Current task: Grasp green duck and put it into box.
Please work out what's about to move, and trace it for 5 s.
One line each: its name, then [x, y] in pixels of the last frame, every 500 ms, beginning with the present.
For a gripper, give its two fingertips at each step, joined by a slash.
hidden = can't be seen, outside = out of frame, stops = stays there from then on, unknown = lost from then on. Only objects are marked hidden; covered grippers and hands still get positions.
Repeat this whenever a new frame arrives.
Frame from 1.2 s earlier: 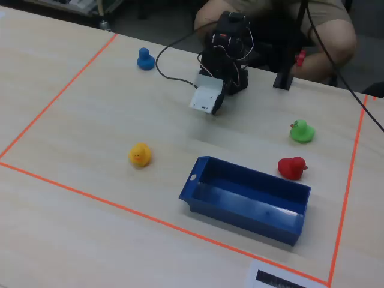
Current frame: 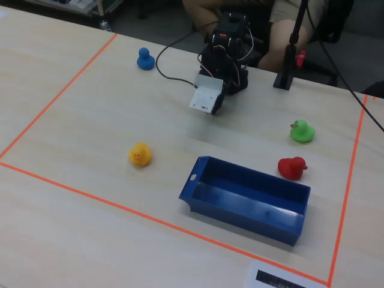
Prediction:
green rubber duck: [302, 131] [302, 131] [302, 131] [302, 131] [302, 131] [302, 131] [302, 131] [302, 131] [299, 132] [284, 132] [265, 139]
black robot gripper: [211, 113]/[214, 115] [211, 113]/[214, 115] [210, 112]/[214, 114] [205, 105]/[217, 109] [213, 98]/[231, 101] [267, 92]/[289, 89] [297, 114]/[320, 108] [289, 126]/[310, 120] [287, 128]/[305, 124] [273, 128]/[287, 128] [255, 133]/[266, 136]

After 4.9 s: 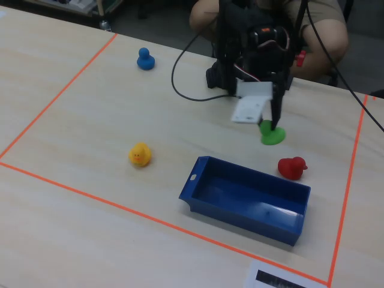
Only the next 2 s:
green rubber duck: [272, 133] [239, 163] [239, 201] [239, 203] [239, 206]
black robot gripper: [261, 128]/[273, 130] [229, 155]/[240, 160] [230, 167]/[250, 172] [224, 148]/[237, 150] [217, 128]/[224, 129]

